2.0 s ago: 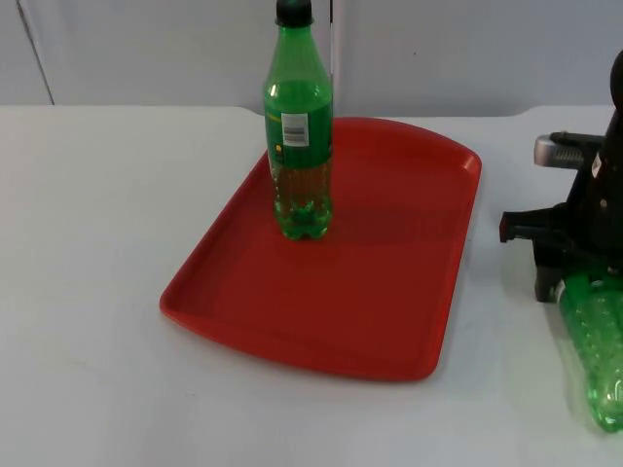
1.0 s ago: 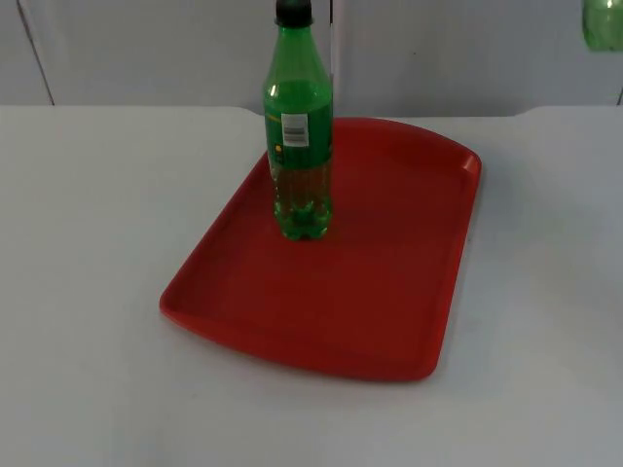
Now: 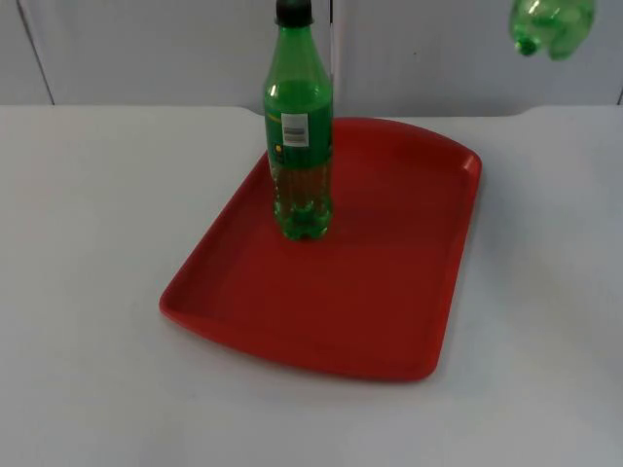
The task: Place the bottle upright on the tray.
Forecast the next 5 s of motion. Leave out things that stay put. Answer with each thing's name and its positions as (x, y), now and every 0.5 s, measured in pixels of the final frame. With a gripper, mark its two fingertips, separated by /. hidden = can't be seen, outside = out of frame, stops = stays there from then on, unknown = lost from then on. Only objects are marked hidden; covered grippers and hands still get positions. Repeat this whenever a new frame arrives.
green plastic bottle: (554, 16) (495, 30) (435, 44) (408, 72) (404, 88) stops
robot's right gripper: outside outside outside (379, 34)/(419, 29) (379, 51)/(418, 47) (377, 55)/(416, 49) (372, 68)/(425, 60) (392, 62)/(447, 61) (367, 83)/(428, 74) (347, 121)/(408, 106) (376, 130)/(442, 114)

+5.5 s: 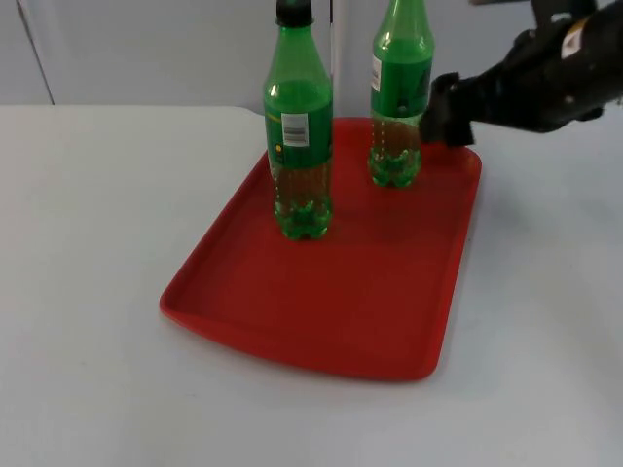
robot's right gripper: (439, 127)/(516, 112) (529, 127)/(620, 109) outside outside outside stops

